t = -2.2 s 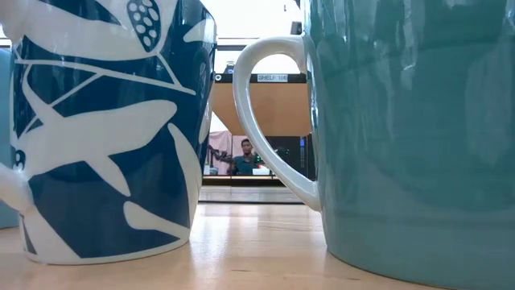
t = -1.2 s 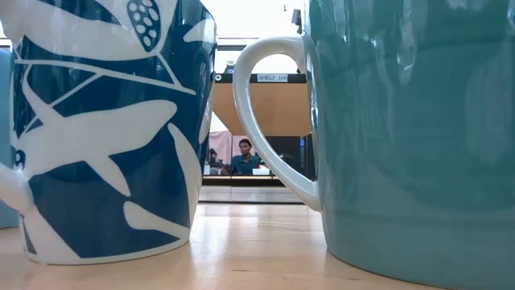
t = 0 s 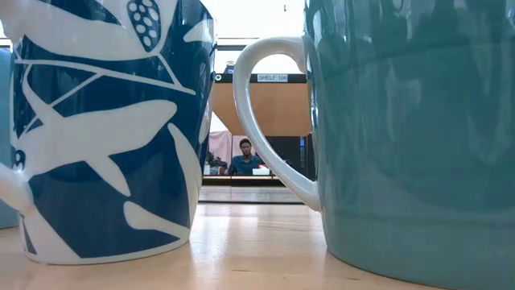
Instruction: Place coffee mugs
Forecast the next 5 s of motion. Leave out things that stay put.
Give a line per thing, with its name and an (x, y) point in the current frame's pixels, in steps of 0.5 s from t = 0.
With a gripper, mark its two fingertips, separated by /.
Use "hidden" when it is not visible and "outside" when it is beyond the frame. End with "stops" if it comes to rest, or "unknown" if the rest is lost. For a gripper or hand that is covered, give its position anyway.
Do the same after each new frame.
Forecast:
black robot gripper: outside outside outside outside (203, 56)/(211, 56) (214, 66)/(222, 66) (226, 81)/(233, 81) (229, 88)/(236, 88) (229, 89)/(236, 89) (229, 89)/(237, 89) (225, 89)/(244, 88)

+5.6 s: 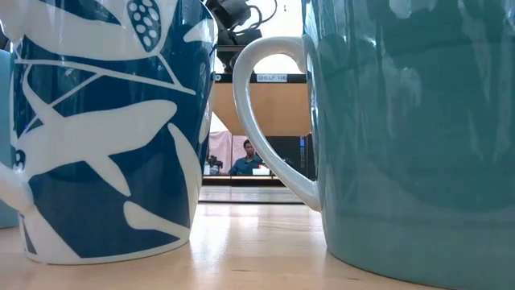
black robot gripper: (216, 89)/(257, 87) (216, 87)/(260, 85) (211, 83)/(257, 81) (201, 77)/(247, 76) (195, 74)/(240, 72) outside outside outside outside outside outside

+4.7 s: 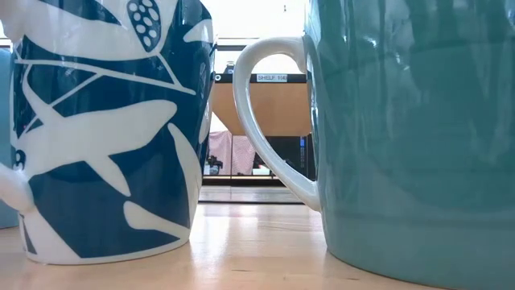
light blue mug: (6, 139) (6, 139) (6, 137) (5, 131) hidden hidden hidden (233, 73) hidden hidden hidden
black robot gripper: outside outside outside (0, 89)/(10, 86) outside outside outside (227, 73)/(235, 73) (228, 81)/(236, 81) (226, 85)/(239, 85) (217, 85)/(253, 84)

